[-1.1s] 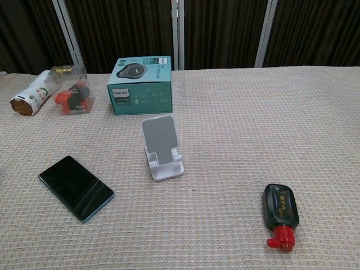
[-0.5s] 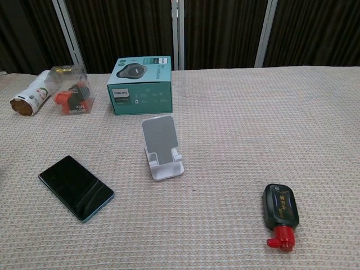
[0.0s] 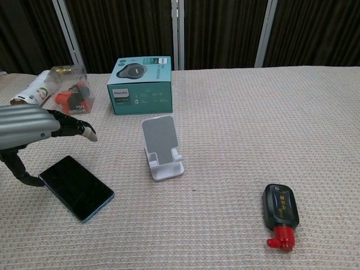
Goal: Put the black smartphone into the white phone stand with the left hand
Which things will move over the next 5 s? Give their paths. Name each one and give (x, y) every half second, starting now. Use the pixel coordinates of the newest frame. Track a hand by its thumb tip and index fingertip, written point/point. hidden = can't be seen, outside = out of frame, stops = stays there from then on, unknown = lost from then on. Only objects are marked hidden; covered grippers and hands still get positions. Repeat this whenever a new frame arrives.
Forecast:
black smartphone: (76, 188) (76, 188) (75, 178) (80, 145) (115, 100) (142, 106) (153, 111) (156, 116) (155, 117) (161, 119) (165, 120)
silver five-fingered robot hand: (43, 183)/(96, 140) (51, 201)/(102, 166) (56, 195)/(99, 166) (64, 159)/(102, 131) (94, 112)/(138, 96) (120, 119)/(166, 113) (133, 121)/(176, 118) (138, 125)/(181, 125) (137, 127)/(180, 127) (143, 131)/(185, 131) (141, 130)/(219, 132)

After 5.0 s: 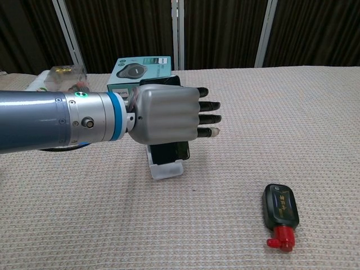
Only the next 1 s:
silver five-fingered robot hand: (141, 130)/(219, 132) (135, 101)/(219, 92) (63, 71)/(120, 11)

